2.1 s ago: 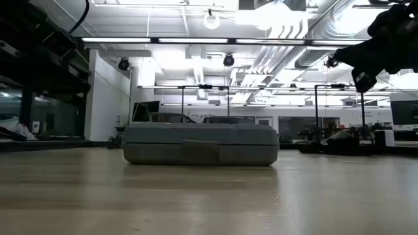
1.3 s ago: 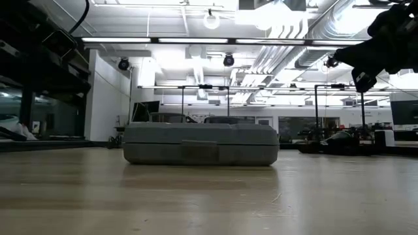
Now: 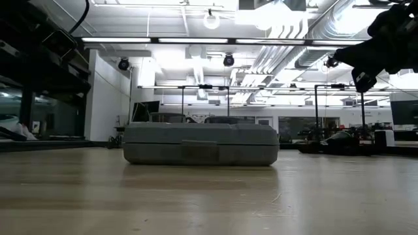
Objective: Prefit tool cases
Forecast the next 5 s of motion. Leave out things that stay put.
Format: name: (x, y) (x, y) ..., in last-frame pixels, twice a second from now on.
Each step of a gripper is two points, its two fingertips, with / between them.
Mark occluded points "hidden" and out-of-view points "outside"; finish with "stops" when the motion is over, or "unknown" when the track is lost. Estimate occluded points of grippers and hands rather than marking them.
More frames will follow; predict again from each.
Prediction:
robot's left gripper: (86, 88)/(82, 85) (86, 88)/(82, 85) (112, 94)/(112, 92) (116, 59)/(116, 55) (120, 27)/(119, 23) outside outside outside (165, 38)/(166, 35) (151, 72)/(152, 69) (129, 105)/(131, 101)
robot's right gripper: (337, 56)/(337, 56) (337, 56)/(337, 56) (337, 56)/(337, 56) (327, 54)/(327, 54) (327, 39)/(327, 39) outside outside outside (252, 15)/(252, 15) (276, 85)/(276, 85) (291, 114)/(291, 114)

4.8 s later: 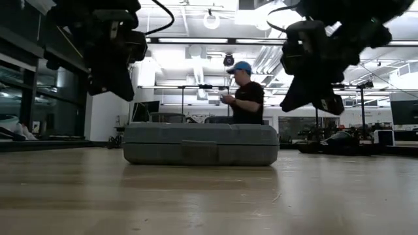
gray plastic tool case: (201, 144) (201, 144) (201, 144) (201, 144) (232, 144) (212, 144) (192, 144) (179, 144) (190, 144) (200, 144) (205, 143)
robot's left gripper: (131, 99)/(132, 96) (114, 124)/(115, 121) (124, 134)/(126, 130) (123, 141)/(125, 138) (173, 109)/(175, 104) (190, 106)/(191, 102) (161, 142)/(162, 140) (142, 98)/(143, 95) (107, 138)/(109, 135) (116, 155)/(118, 152) (134, 140)/(136, 137)
robot's right gripper: (284, 110)/(284, 110) (294, 117)/(294, 117) (292, 135)/(292, 135) (292, 137)/(292, 137) (295, 114)/(295, 114) (302, 104)/(302, 104) (302, 104)/(302, 104) (295, 101)/(295, 101) (284, 137)/(284, 137) (281, 142)/(281, 142) (281, 142)/(281, 142)

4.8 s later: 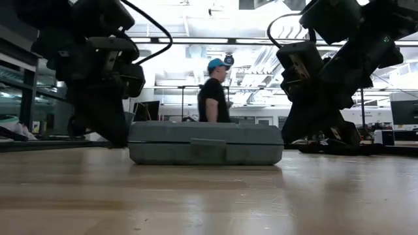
gray plastic tool case: (205, 143) (206, 142) (207, 136) (206, 129) (201, 126) (194, 118) (192, 118) (167, 136) (161, 141) stops
robot's left gripper: (128, 144)/(129, 140) (133, 140)/(136, 136) (136, 123)/(138, 120) (142, 105)/(144, 102) (144, 104)/(146, 101) (142, 95)/(144, 93) (159, 87)/(161, 84) (188, 83)/(190, 80) (188, 96)/(189, 94) (111, 109)/(111, 109) (105, 139)/(105, 139)
robot's right gripper: (281, 142)/(281, 142) (279, 139)/(279, 139) (278, 122)/(278, 122) (273, 107)/(273, 107) (266, 105)/(266, 105) (250, 82)/(250, 83) (245, 79)/(245, 79) (235, 71)/(235, 71) (238, 75)/(238, 75) (254, 97)/(254, 97) (206, 127)/(206, 127)

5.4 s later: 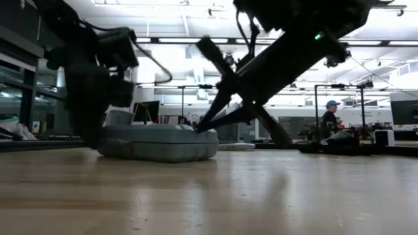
gray plastic tool case: (158, 143) (144, 142) (169, 142) (194, 142) (201, 142) (205, 143) (211, 143) (209, 140) (202, 131) (195, 123) (191, 117)
robot's left gripper: (97, 148)/(97, 148) (132, 97)/(132, 96) (98, 137)/(98, 137) (129, 116)/(129, 116) (151, 116)/(151, 116) (140, 147)/(140, 147) (140, 143)/(140, 143) (145, 141)/(145, 140) (147, 108)/(147, 108) (145, 140)/(145, 140) (149, 140)/(149, 140)
robot's right gripper: (198, 130)/(198, 130) (200, 128)/(200, 128) (211, 130)/(211, 130) (222, 139)/(222, 139) (242, 135)/(243, 136) (229, 132)/(241, 147) (246, 141)/(257, 155) (248, 147)/(249, 148) (247, 122)/(247, 122) (208, 84)/(208, 84) (192, 76)/(192, 76)

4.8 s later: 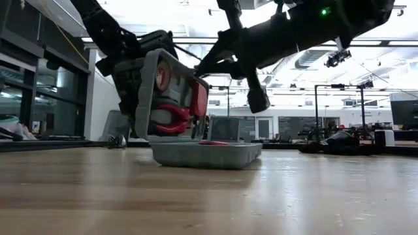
gray plastic tool case: (191, 117) (191, 117) (195, 121) (221, 130) (223, 149) (221, 153) (221, 153) (213, 155) (220, 155) (209, 155) (187, 154)
robot's left gripper: (161, 143)/(161, 143) (129, 128)/(129, 127) (144, 74)/(144, 73) (172, 60)/(172, 60) (173, 73)/(173, 73) (175, 84)/(175, 83) (155, 154)/(155, 153) (152, 155)/(152, 155) (162, 149)/(162, 149) (170, 116)/(170, 116) (154, 105)/(154, 104)
robot's right gripper: (196, 76)/(196, 76) (190, 79)/(190, 79) (186, 85)/(186, 85) (187, 90)/(187, 90) (181, 62)/(183, 69) (195, 96)/(198, 101) (254, 132)/(258, 134) (271, 148)/(277, 150) (270, 134)/(276, 139) (253, 149)/(259, 154) (223, 138)/(229, 145)

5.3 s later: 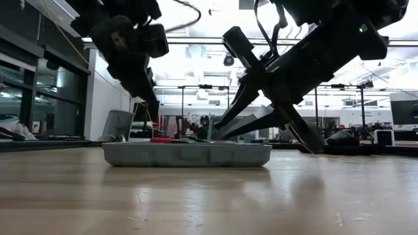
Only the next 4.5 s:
gray plastic tool case: (187, 154) (187, 154) (188, 154) (193, 154) (195, 154) (196, 154) (196, 154) (196, 154) (198, 154) (202, 154)
robot's left gripper: (156, 102)/(156, 102) (168, 90)/(160, 86) (171, 128)/(159, 130) (170, 150)/(159, 154) (164, 151)/(164, 151) (166, 144)/(166, 144) (168, 143)/(168, 143) (177, 122)/(172, 119) (183, 138)/(175, 140) (186, 145)/(178, 149)

